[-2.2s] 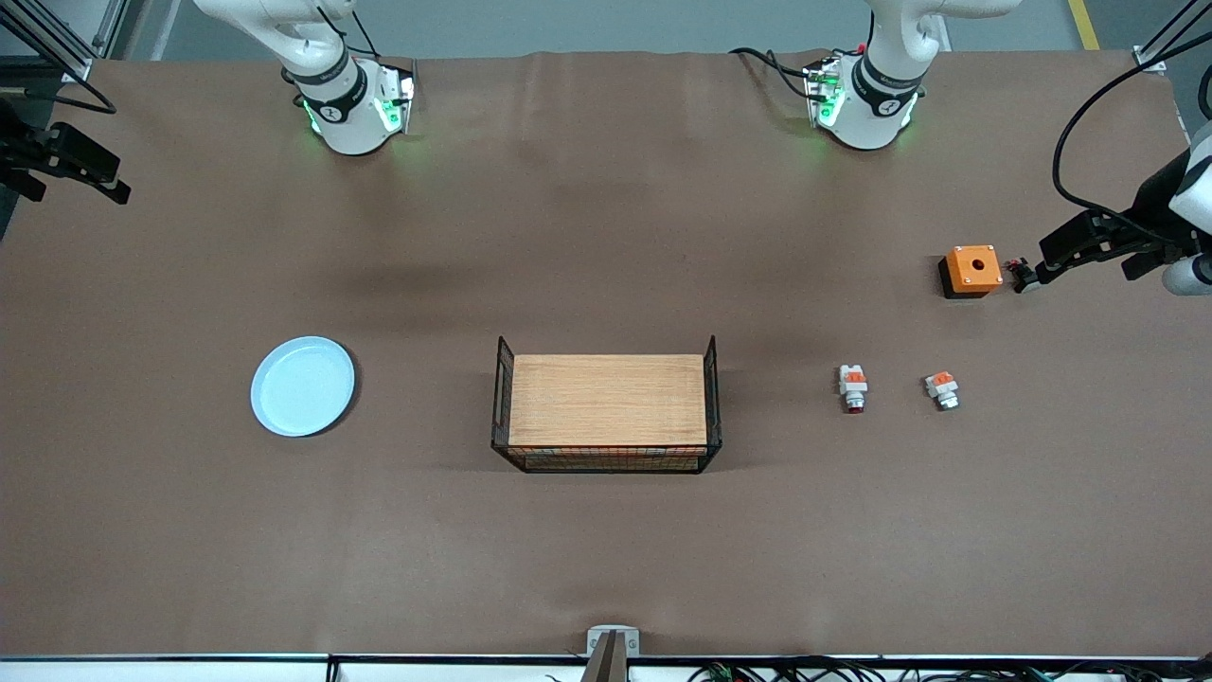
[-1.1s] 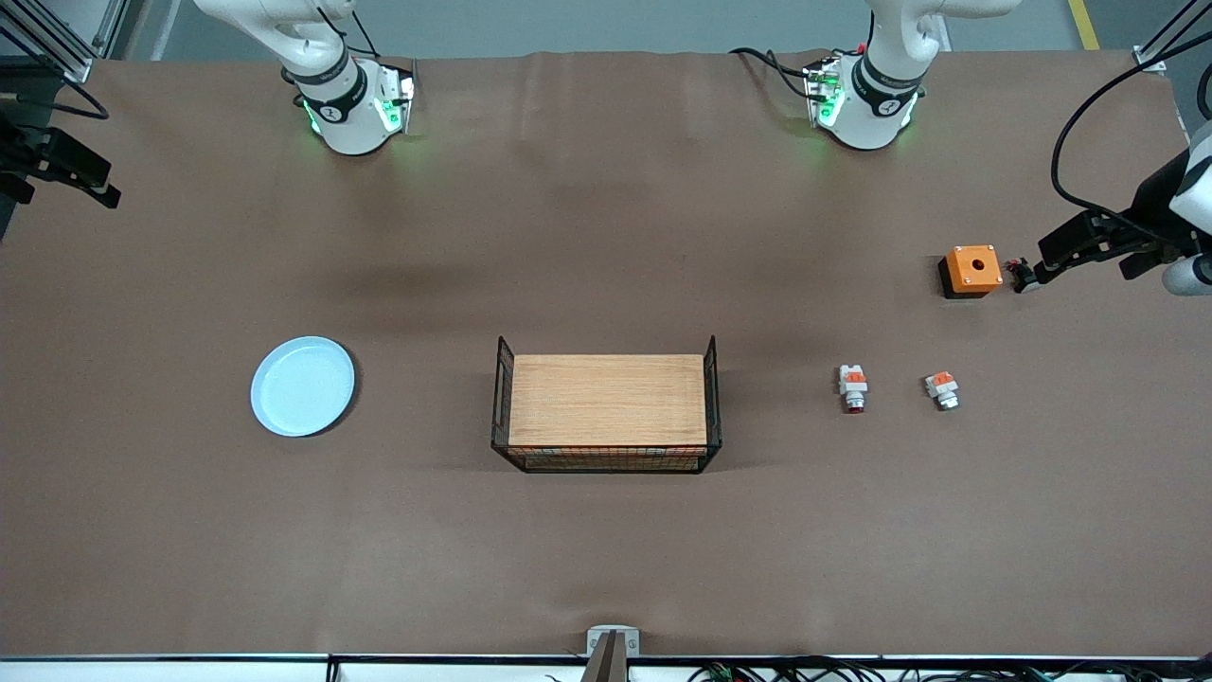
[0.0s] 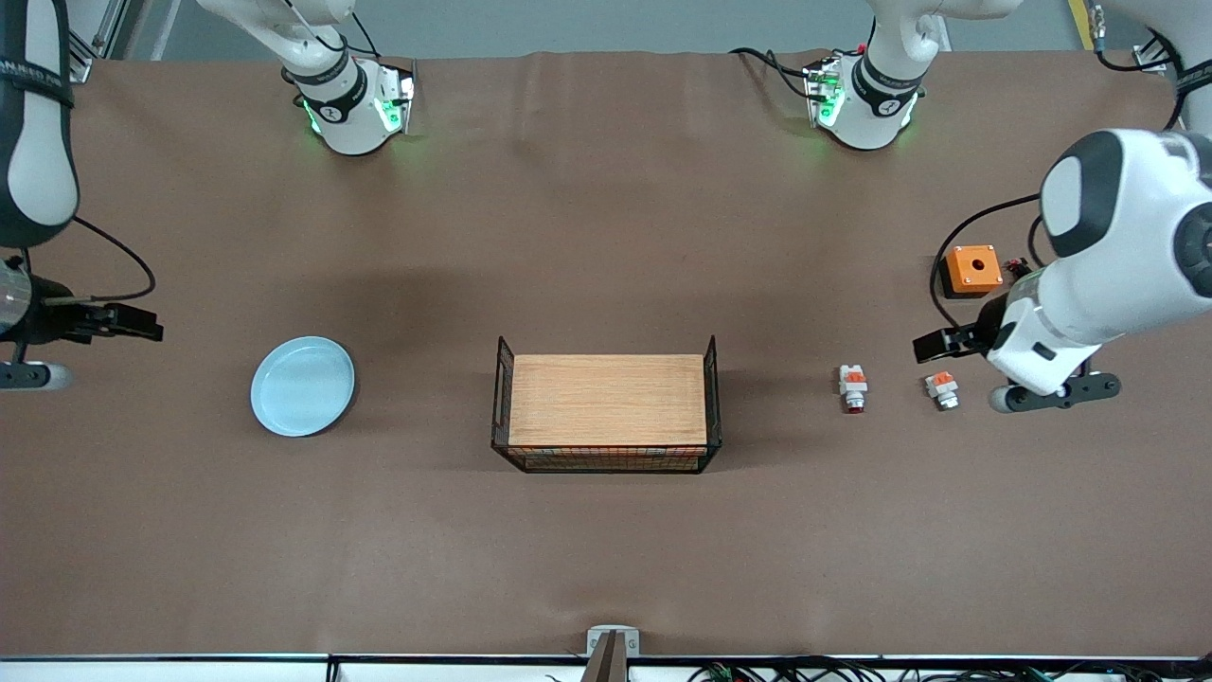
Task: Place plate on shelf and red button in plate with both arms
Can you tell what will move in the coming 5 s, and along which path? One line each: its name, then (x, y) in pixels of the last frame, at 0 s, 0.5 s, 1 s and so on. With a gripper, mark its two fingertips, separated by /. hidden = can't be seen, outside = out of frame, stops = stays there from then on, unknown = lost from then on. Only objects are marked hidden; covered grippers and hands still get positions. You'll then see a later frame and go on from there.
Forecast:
light blue plate: (303, 386) (303, 386) (303, 386) (303, 386) (303, 386) (303, 386) (303, 386) (303, 386) (302, 388) (291, 392) (268, 396)
red button with white and orange body: (852, 388) (852, 388) (852, 388) (852, 388) (852, 388) (852, 388) (854, 392) (880, 396) (916, 376) (888, 344) (808, 308)
robot's left gripper: (920, 356)/(982, 347) (874, 380)/(929, 373) (844, 393)/(895, 390) (840, 383)/(888, 382) (829, 385)/(874, 386) (832, 388)/(865, 389) (839, 394)/(860, 395) (861, 405)/(884, 405) (913, 377)/(940, 376) (859, 353)/(885, 343) (793, 323)/(814, 305)
robot's right gripper: (92, 337)/(158, 335) (131, 362)/(185, 365) (183, 374)/(232, 378) (209, 381)/(256, 384) (222, 378)/(267, 382) (227, 378)/(270, 382) (238, 380)/(268, 382) (245, 381)/(265, 382) (252, 382)/(259, 383) (242, 387)/(244, 387) (213, 385)/(215, 386)

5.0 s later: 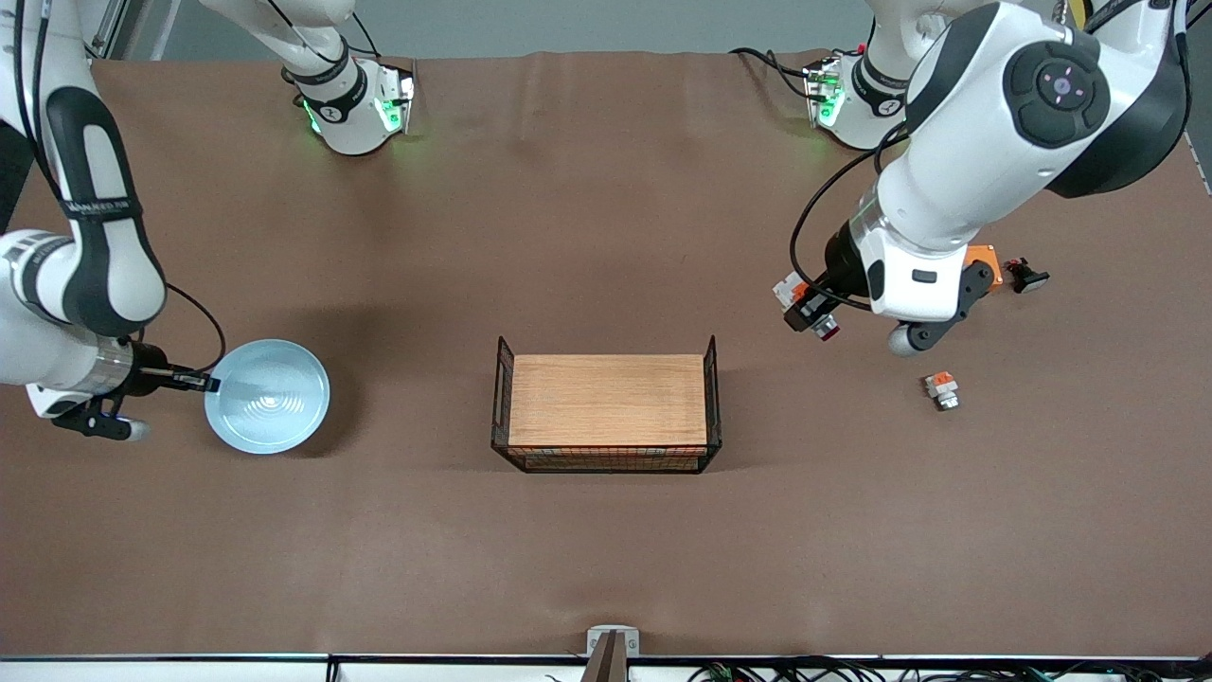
light blue plate: (267, 396) (260, 365) (301, 340) (375, 329) (455, 322) (532, 316) (565, 346) (592, 371) (599, 378) stops
red button with white and orange body: (805, 307) (777, 295) (723, 298) (694, 312) (687, 328) (680, 343) (683, 346) (687, 349) (695, 353) (704, 359) (713, 364)
robot's left gripper: (792, 323)/(813, 304) (770, 311)/(782, 286) (730, 320)/(735, 292) (679, 344)/(680, 316) (683, 359)/(681, 331) (682, 363)/(681, 335) (688, 369)/(685, 341) (692, 373)/(689, 344) (701, 378)/(697, 349) (706, 381)/(702, 352) (720, 389)/(714, 360)
robot's right gripper: (213, 384)/(214, 384) (198, 333)/(199, 334) (244, 288)/(245, 289) (345, 260)/(346, 262) (441, 244)/(442, 246) (517, 248)/(518, 250) (571, 281)/(571, 282) (597, 310)/(597, 311) (602, 317)/(602, 319) (606, 318)/(606, 320) (605, 312)/(604, 333)

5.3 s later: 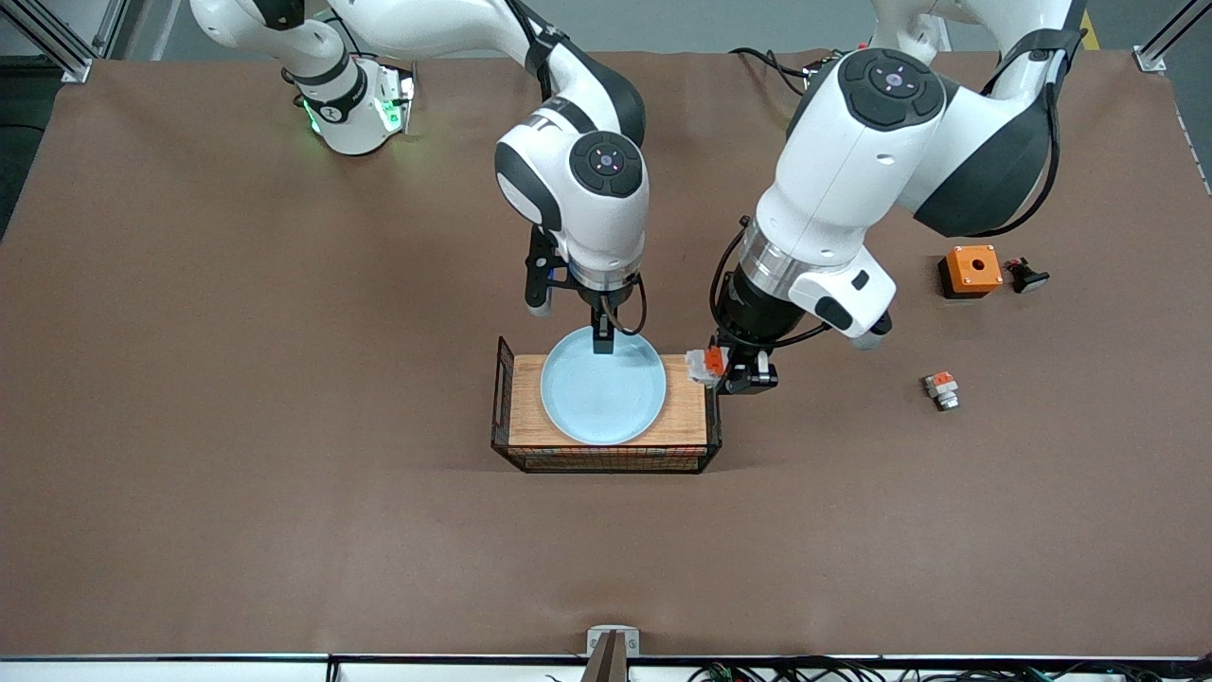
red button with white and orange body: (718, 368) (710, 374) (687, 369) (643, 351) (625, 362) (608, 373) (599, 382) (600, 387) stops
robot's left gripper: (723, 390)/(717, 361) (717, 396)/(713, 367) (691, 388)/(688, 360) (640, 366)/(642, 340) (604, 355)/(609, 331) (599, 389)/(603, 365) (594, 398)/(598, 375) (600, 404)/(604, 381) (596, 417)/(605, 370) (603, 412)/(615, 356) (742, 374)/(749, 306)
robot's right gripper: (605, 301)/(604, 345) (588, 304)/(592, 360) (511, 303)/(540, 358) (396, 304)/(449, 345) (259, 314)/(325, 342) (181, 297)/(252, 313) (121, 288)/(194, 299) (116, 292)/(189, 298) (114, 288)/(186, 293) (115, 290)/(189, 293) (101, 268)/(176, 272)

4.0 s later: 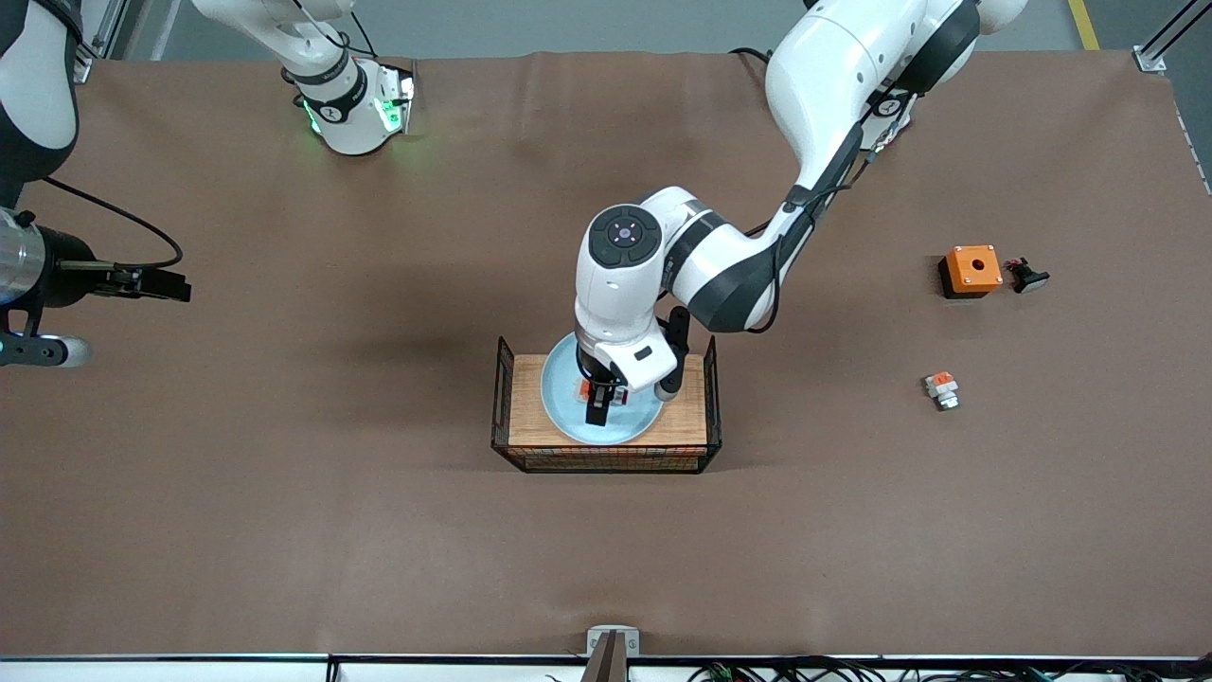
robot's left gripper: (597, 416)/(606, 372) (598, 414)/(610, 358) (729, 378)/(736, 311) (890, 342)/(895, 271) (1030, 303)/(1055, 238) (1073, 268)/(1128, 212) (1086, 270)/(1154, 231) (1075, 302)/(1143, 273) (1078, 292)/(1152, 282) (1057, 286)/(1133, 278) (1055, 276)/(1131, 267)
robot's right gripper: (113, 288)/(186, 293) (116, 290)/(189, 293) (105, 271)/(179, 276) (72, 234)/(151, 240) (69, 219)/(146, 226) (68, 211)/(145, 217) (63, 216)/(140, 222) (52, 221)/(130, 225) (50, 223)/(128, 226) (56, 214)/(133, 216) (57, 213)/(134, 216)

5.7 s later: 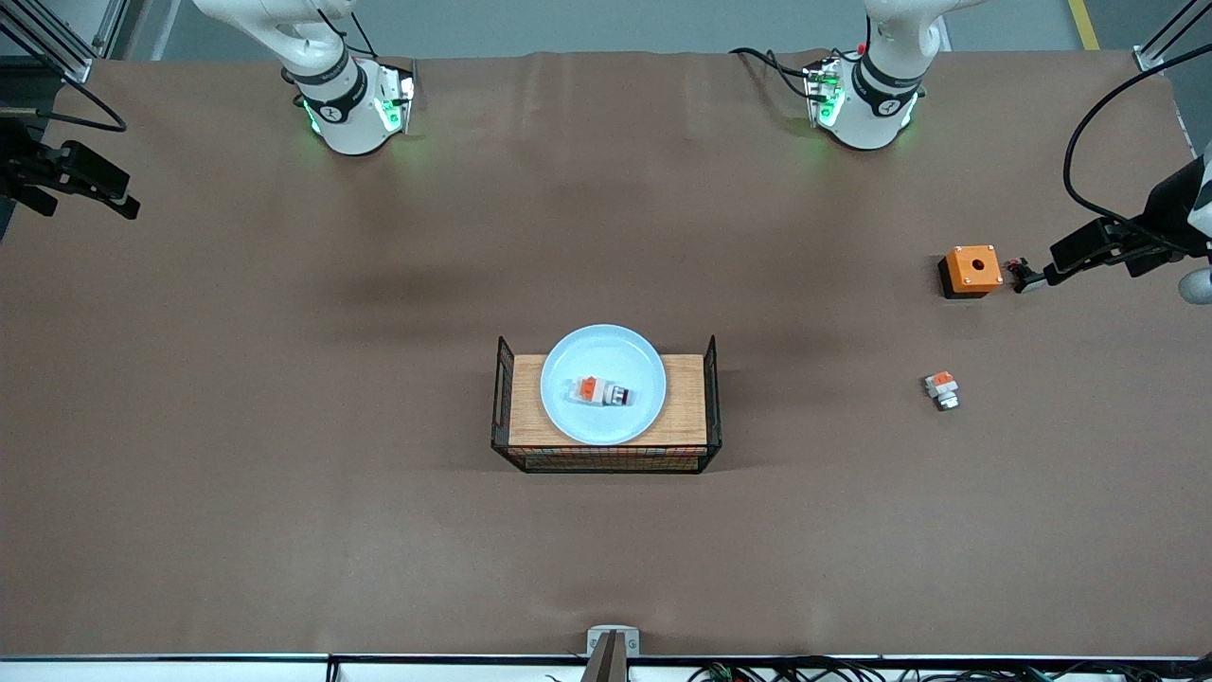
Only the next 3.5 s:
robot's left gripper: (1051, 278)/(1127, 270) (1057, 278)/(1133, 270) (1037, 275)/(1116, 271) (1032, 275)/(1114, 270) (1043, 276)/(1124, 271) (1046, 270)/(1129, 265) (1043, 239)/(1125, 238) (1050, 245)/(1129, 242)

